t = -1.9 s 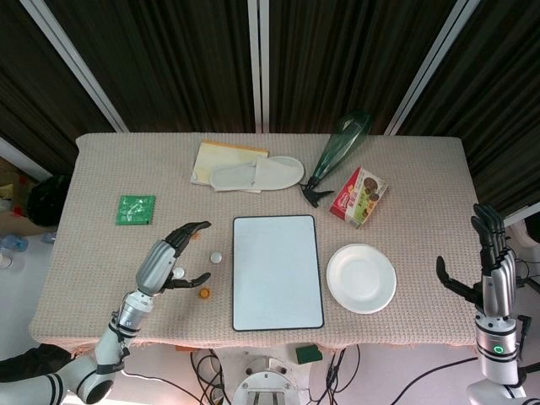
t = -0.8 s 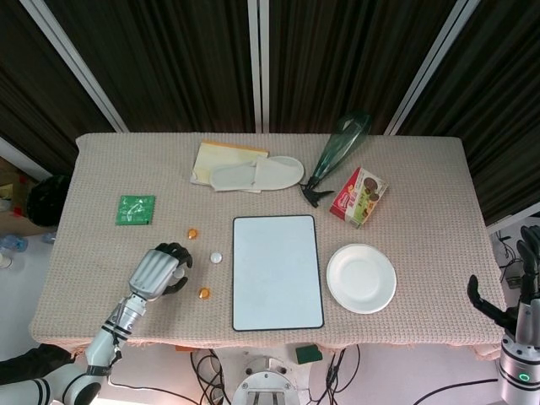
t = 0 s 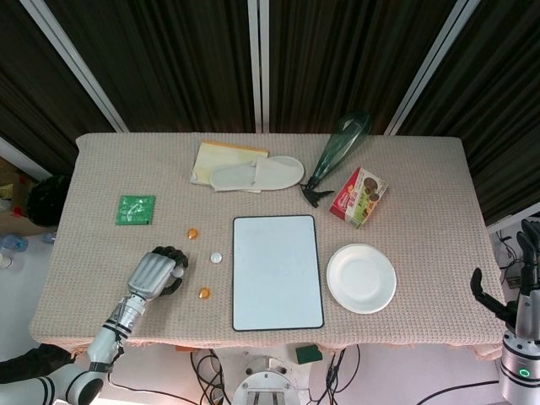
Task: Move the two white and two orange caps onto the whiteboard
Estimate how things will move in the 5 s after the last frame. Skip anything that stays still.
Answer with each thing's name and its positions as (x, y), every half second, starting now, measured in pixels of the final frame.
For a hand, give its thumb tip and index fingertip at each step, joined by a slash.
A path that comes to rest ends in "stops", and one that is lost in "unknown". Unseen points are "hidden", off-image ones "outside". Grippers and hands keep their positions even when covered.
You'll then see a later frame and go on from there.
white cap: (178, 272) (178, 271) (176, 269) (214, 259) (260, 256) hidden (273, 246) stops
left hand: (181, 279)/(186, 267) (178, 278)/(182, 264) (177, 276)/(181, 262) (212, 266)/(219, 252) (258, 261)/(269, 248) (272, 252)/(283, 239) (271, 251)/(284, 235) (246, 252)/(265, 227) (217, 268)/(231, 244) (216, 266)/(228, 246) (213, 264)/(224, 246)
right hand: (478, 269)/(518, 233) (477, 268)/(516, 231) (477, 268)/(516, 231) (476, 268)/(515, 231) (480, 266)/(517, 230) (478, 263)/(515, 225) (479, 262)/(516, 224) (478, 262)/(515, 224) (462, 262)/(494, 224) stops

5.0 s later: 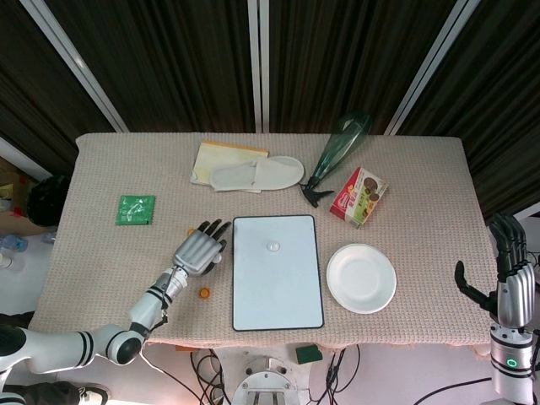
white cap: (216, 257) (221, 259) (239, 256) (279, 262) (282, 257) (278, 256) stops
left hand: (213, 264)/(224, 246) (218, 264)/(229, 246) (235, 262)/(246, 245) (275, 266)/(289, 250) (278, 262)/(292, 245) (273, 261)/(289, 244) (273, 261)/(288, 244) (272, 261)/(289, 244) (267, 261)/(288, 240) (229, 243)/(245, 219) (200, 240)/(211, 218)
right hand: (460, 262)/(492, 224) (461, 262)/(493, 224) (462, 262)/(495, 224) (474, 262)/(510, 225) (478, 260)/(516, 222) (479, 257)/(517, 219) (479, 257)/(517, 219) (480, 258)/(518, 220) (478, 258)/(516, 220) (472, 260)/(510, 222) (469, 262)/(505, 224)

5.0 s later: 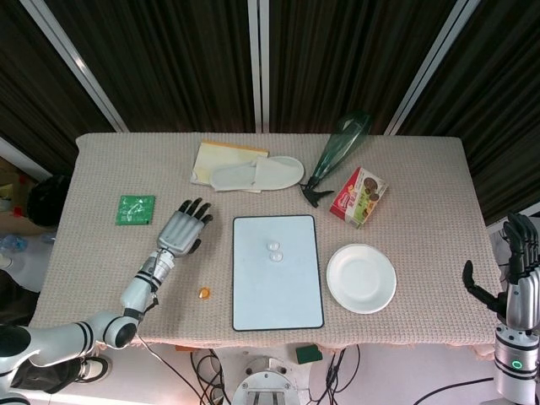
orange cap: hidden hidden (193, 234) (201, 234) (227, 240) (252, 248) stops
left hand: (200, 240)/(211, 218) (193, 240)/(202, 220) (190, 240)/(197, 221) (198, 240)/(205, 222) (224, 245)/(233, 228) (249, 253)/(260, 236) (252, 253)/(264, 236) (252, 254)/(265, 237) (250, 256)/(266, 235) (219, 273)/(236, 247) (199, 297)/(217, 268)

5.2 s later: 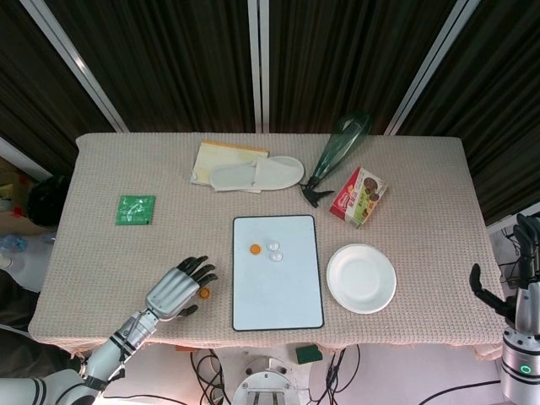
orange cap: (204, 293) (204, 293) (204, 292) (204, 292) (206, 291) (222, 283) (248, 271) (258, 265) (261, 262) stops
left hand: (197, 307)/(216, 278) (201, 304)/(217, 280) (201, 298)/(213, 281) (200, 297)/(210, 282) (201, 296)/(210, 281) (218, 288)/(227, 273) (243, 275)/(253, 260) (253, 269)/(264, 254) (257, 266)/(268, 251) stops

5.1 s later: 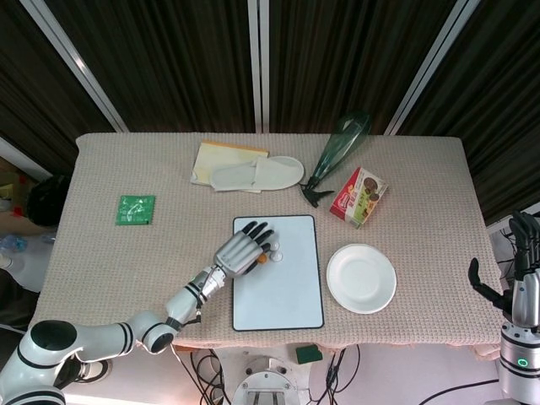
left hand: (256, 262)/(268, 247) (255, 265)/(269, 247) (248, 262)/(262, 245) (249, 268)/(264, 249) (254, 270)/(269, 251) (254, 270)/(269, 253) (253, 271)/(268, 255) (253, 268)/(268, 253) (249, 270)/(265, 255) (249, 274)/(265, 258) (249, 275)/(266, 260)

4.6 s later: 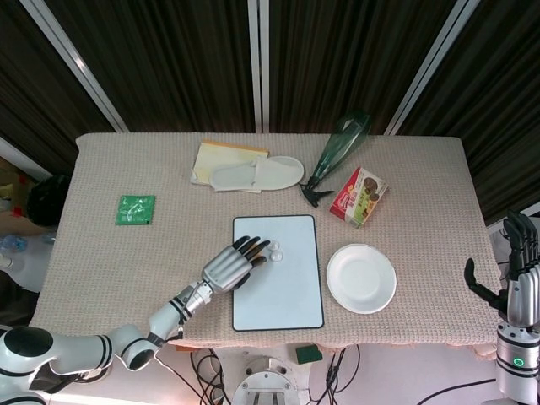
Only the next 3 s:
left hand: (249, 274)/(266, 259) (249, 275)/(266, 260) (250, 275)/(267, 261) (248, 274)/(264, 260) (248, 268)/(268, 246) (197, 278)/(198, 242) (155, 286)/(141, 238)
right hand: (470, 259)/(505, 220) (472, 259)/(507, 220) (473, 259)/(509, 220) (472, 259)/(506, 220) (474, 259)/(510, 220) (477, 267)/(501, 226) (480, 273)/(494, 230)

